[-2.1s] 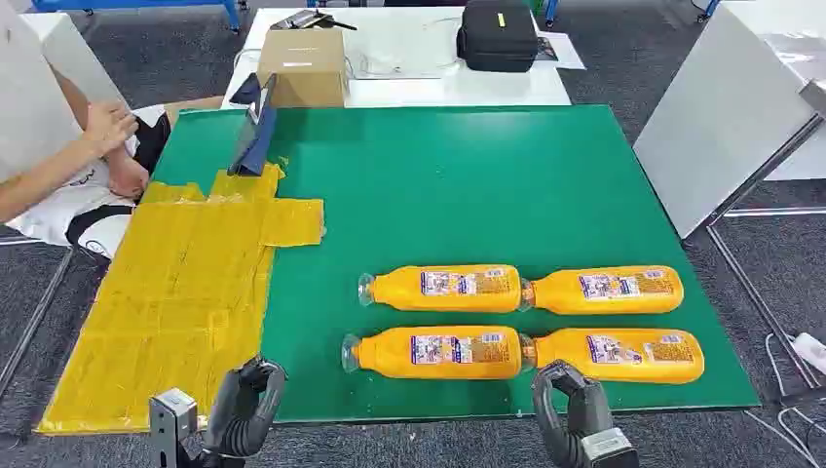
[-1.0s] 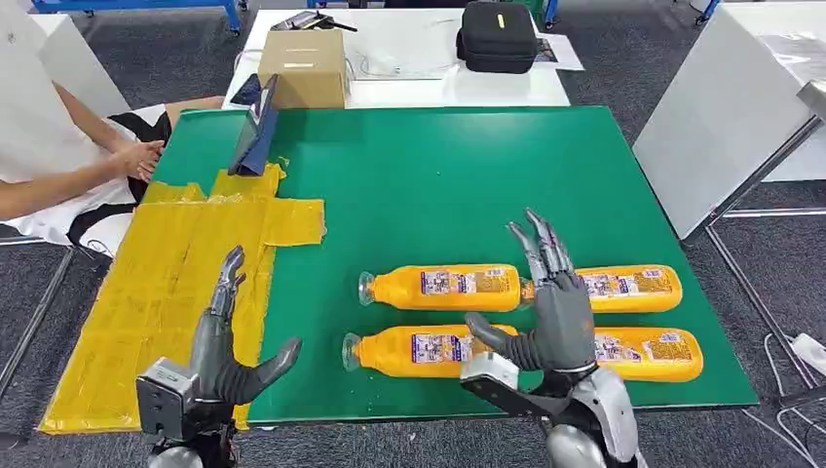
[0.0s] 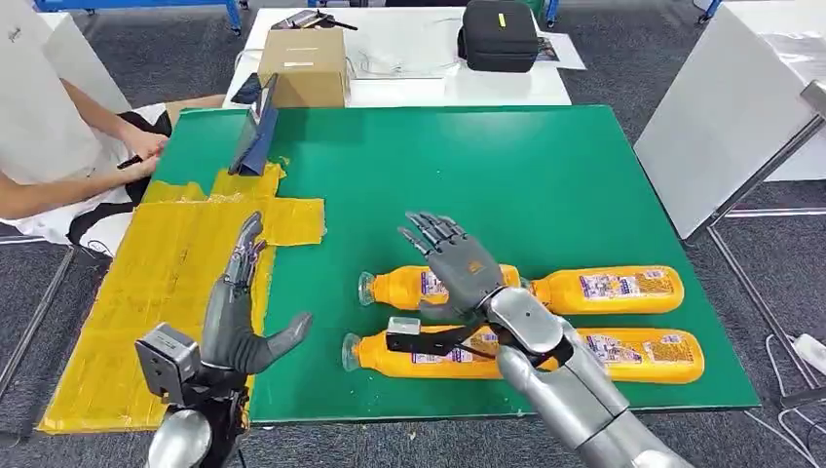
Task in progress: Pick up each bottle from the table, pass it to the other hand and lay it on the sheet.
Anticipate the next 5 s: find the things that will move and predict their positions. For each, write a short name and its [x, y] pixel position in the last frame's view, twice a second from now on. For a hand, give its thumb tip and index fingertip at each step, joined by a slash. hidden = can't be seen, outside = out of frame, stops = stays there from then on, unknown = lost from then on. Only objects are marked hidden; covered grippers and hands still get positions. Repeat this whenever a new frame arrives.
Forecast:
orange detergent bottle: [443, 288] [443, 288] [443, 288] [449, 266] [462, 225] [470, 227] [388, 267] [347, 274] [342, 273] [334, 268] [325, 267]
left robot hand: [310, 315]/[258, 213] [324, 311]/[278, 210] [333, 310]/[288, 209] [338, 311]/[292, 211] [339, 314]/[294, 217] [342, 311]/[297, 215] [360, 307]/[323, 207] [372, 313]/[340, 213] [374, 314]/[345, 213] [363, 306]/[354, 226] [343, 294]/[339, 233]
right robot hand: [421, 308]/[399, 229] [429, 321]/[415, 252] [445, 317]/[432, 258] [456, 295]/[456, 240] [468, 263]/[488, 204] [467, 265]/[500, 209] [395, 313]/[412, 251] [369, 326]/[374, 254] [366, 328]/[369, 252] [356, 321]/[360, 245] [341, 313]/[348, 240]
human hand on the left: [152, 156]/[161, 159] [151, 160]/[160, 163] [152, 159]/[161, 161] [151, 161]/[160, 163] [151, 161]/[159, 164] [148, 164]/[156, 168] [147, 164]/[155, 168] [147, 164]/[155, 168] [148, 164]/[156, 167] [153, 144]/[164, 146] [151, 136]/[165, 138]
human hand on the right: [164, 138]/[157, 158] [163, 145]/[155, 162] [163, 145]/[155, 162] [163, 145]/[155, 163] [163, 145]/[155, 163] [164, 145]/[156, 163] [163, 145]/[155, 163] [163, 145]/[155, 163] [163, 145]/[155, 163] [168, 131]/[163, 147] [168, 126]/[163, 142]

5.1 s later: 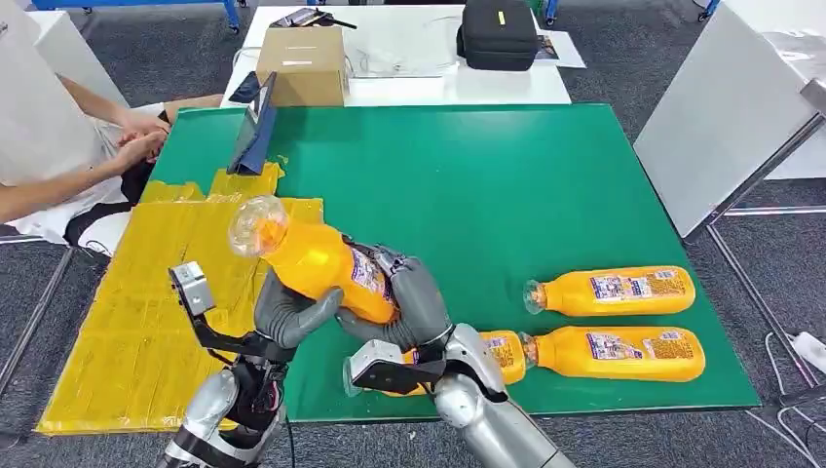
orange detergent bottle: [323, 266] [320, 269] [329, 277] [338, 286] [338, 285] [338, 285] [338, 284] [338, 282] [335, 282] [332, 282] [295, 266]
left robot hand: [339, 292]/[336, 234] [339, 296]/[324, 203] [335, 294]/[321, 198] [330, 292]/[318, 193] [339, 294]/[323, 194] [347, 296]/[328, 194] [355, 298]/[333, 196] [360, 301]/[337, 199] [357, 298]/[344, 220] [353, 295]/[351, 241] [312, 271]/[307, 224]
right robot hand: [338, 312]/[346, 239] [338, 314]/[343, 244] [345, 322]/[352, 255] [351, 330]/[361, 265] [349, 330]/[363, 265] [346, 331]/[365, 264] [345, 331]/[366, 263] [346, 331]/[366, 261] [343, 331]/[364, 262] [340, 331]/[361, 263] [348, 322]/[381, 239]
human hand on the left: [151, 134]/[165, 136] [139, 134]/[156, 142] [143, 141]/[158, 147] [147, 147]/[160, 151] [145, 156]/[157, 161] [143, 165]/[155, 170] [140, 172]/[152, 178] stops
human hand on the right: [168, 125]/[163, 141] [156, 132]/[155, 149] [153, 135]/[152, 152] [150, 138]/[150, 155] [150, 146]/[149, 161] [150, 154]/[148, 167] [149, 161]/[146, 172] [148, 163]/[142, 175] stops

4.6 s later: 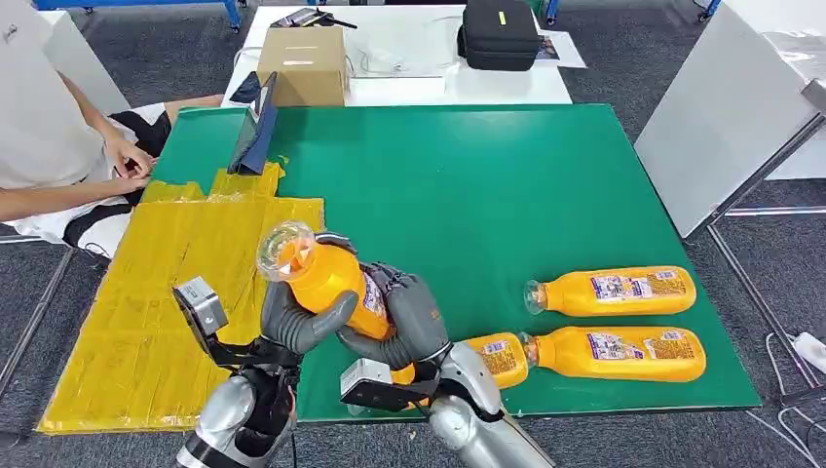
orange detergent bottle: [332, 282] [286, 262] [232, 246] [232, 277] [232, 294] [235, 288] [236, 283] stops
orange detergent bottle: [440, 372] [440, 372] [440, 372] [440, 372] [440, 372] [440, 372] [440, 372] [440, 372] [436, 368] [431, 352] [431, 332]
left robot hand: [352, 295]/[352, 246] [302, 265]/[295, 219] [268, 242]/[237, 199] [274, 289]/[276, 247] [275, 312]/[290, 270] [284, 298]/[278, 253] [297, 291]/[264, 230] [304, 300]/[250, 213] [317, 328]/[256, 209] [331, 342]/[274, 218] [343, 348]/[290, 227]
right robot hand: [339, 331]/[360, 264] [351, 320]/[387, 233] [360, 313]/[412, 212] [373, 329]/[417, 214] [380, 338]/[415, 218] [399, 364]/[399, 264] [459, 394]/[433, 315] [483, 413]/[457, 337] [467, 410]/[443, 340] [447, 390]/[440, 322] [436, 367]/[447, 298]
human hand on the left: [137, 178]/[150, 181] [137, 177]/[150, 179] [137, 177]/[151, 178] [135, 176]/[149, 178] [140, 172]/[152, 175] [145, 165]/[155, 169] [146, 163]/[156, 167] [145, 163]/[155, 167] [140, 167]/[151, 171] stops
human hand on the right: [151, 159]/[142, 175] [145, 158]/[136, 175] [142, 159]/[133, 177] [144, 160]/[134, 177] [156, 143]/[147, 160] [223, 74]/[224, 70] [269, 29]/[273, 15] [279, 28]/[286, 13] [288, 29]/[294, 15] outside outside

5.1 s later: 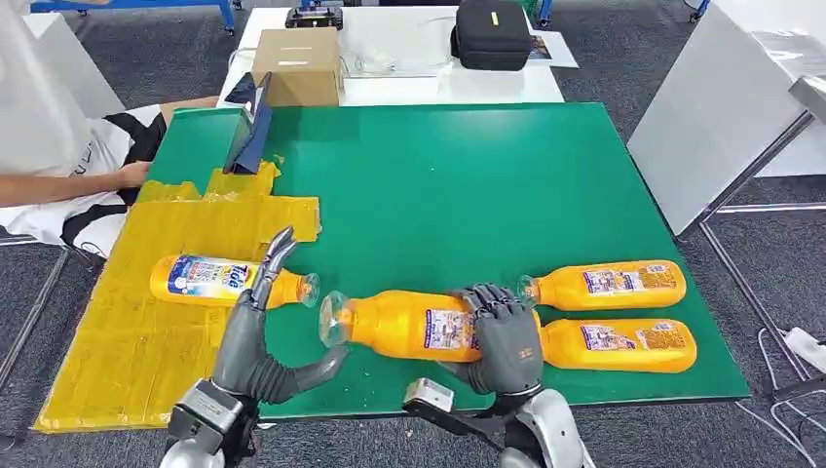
orange detergent bottle: [435, 327] [467, 299] [436, 293] [396, 301] [357, 308] [333, 312] [333, 309] [333, 306] [259, 258] [190, 221] [186, 227]
left robot hand: [345, 348]/[292, 228] [345, 350]/[296, 233] [351, 359]/[325, 237] [355, 354]/[327, 228] [358, 349]/[329, 219] [360, 344]/[334, 221] [361, 337]/[344, 240] [361, 331]/[354, 260] [309, 267]/[277, 212] [251, 232]/[233, 176] [240, 244]/[245, 197]
right robot hand: [439, 363]/[453, 292] [462, 340]/[501, 271] [430, 337]/[470, 266] [403, 347]/[431, 272] [376, 356]/[392, 277] [358, 361]/[368, 277] [354, 359]/[366, 269] [349, 357]/[364, 260] [386, 321]/[435, 228] [408, 302]/[467, 207] [408, 300]/[466, 202]

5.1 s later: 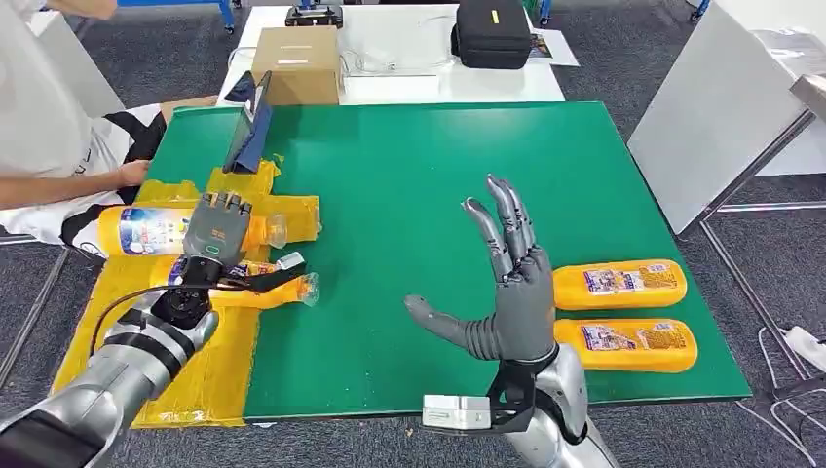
orange detergent bottle: [231, 282] [236, 309] [237, 314] [236, 311] [235, 306] [219, 295] [203, 283] [191, 272] [181, 237] [136, 129] [152, 113]
orange detergent bottle: [188, 230] [208, 238] [210, 245] [210, 246] [210, 244] [214, 239] [217, 233] [217, 225] [189, 186] [114, 87] [139, 87]
orange detergent bottle: [604, 286] [604, 286] [604, 286] [606, 286] [608, 287] [608, 287] [608, 287] [608, 287] [608, 287] [608, 286] [596, 271]
orange detergent bottle: [607, 345] [607, 345] [607, 345] [608, 346] [610, 346] [610, 347] [610, 348] [611, 352] [612, 364] stops
left robot hand: [240, 248]/[249, 203] [250, 257]/[245, 204] [253, 261]/[245, 205] [265, 274]/[229, 201] [280, 290]/[209, 195] [296, 312]/[239, 210] [312, 335]/[268, 225] [325, 352]/[292, 236] [328, 346]/[295, 236] [332, 346]/[302, 238] [335, 346]/[304, 237]
right robot hand: [407, 300]/[465, 202] [403, 300]/[455, 201] [403, 299]/[452, 200] [459, 301]/[491, 211] [529, 305]/[539, 224] [560, 308]/[568, 230] [592, 312]/[597, 237] [618, 315]/[620, 245] [623, 316]/[621, 260] [616, 313]/[617, 261] [601, 299]/[605, 250]
human hand on the left: [139, 163]/[150, 165] [105, 141]/[115, 148] [132, 251]/[133, 276] [176, 280]/[164, 308] [221, 282]/[194, 306] [213, 254]/[195, 286] [206, 226]/[195, 266] [196, 200]/[192, 246] [168, 179]/[172, 222] [127, 141]/[157, 171] [147, 132]/[170, 155]

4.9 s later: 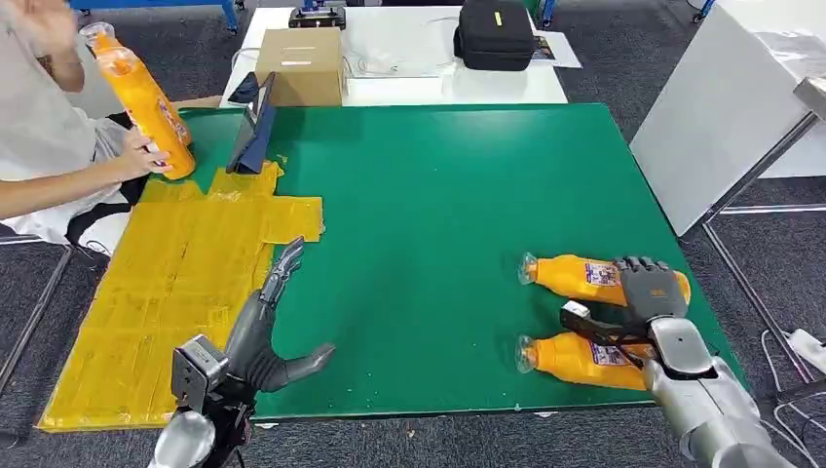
orange detergent bottle: [151, 114] [156, 110] [159, 105] [163, 101] stops
orange detergent bottle: [138, 88] [142, 81] [177, 72] stops
orange detergent bottle: [607, 281] [551, 231] [577, 208] [491, 221] [402, 252] [347, 289] [338, 296] [327, 294] [313, 292] [307, 291] [302, 284]
left robot hand: [334, 346]/[303, 238] [339, 344]/[308, 235] [341, 341]/[307, 229] [349, 339]/[317, 221] [352, 337]/[321, 219] [353, 337]/[321, 221] [354, 337]/[321, 221] [346, 334]/[323, 237] [337, 329]/[325, 256] [333, 327]/[325, 264] [333, 319]/[318, 259]
right robot hand: [612, 309]/[614, 261] [559, 261]/[567, 206] [551, 246]/[612, 189] [464, 262]/[521, 222] [394, 295]/[430, 234] [359, 334]/[370, 254] [354, 341]/[360, 259] [345, 343]/[352, 262] [334, 346]/[342, 267] [329, 346]/[338, 269] [337, 339]/[359, 239]
human hand on the left: [147, 134]/[169, 156] [145, 124]/[174, 151] [139, 112]/[164, 132] [161, 129]/[181, 147] [170, 136]/[188, 153] stops
human hand on the right: [35, 18]/[43, 3] [165, 85]/[186, 109] [187, 66]/[206, 91] outside outside outside outside outside outside outside outside

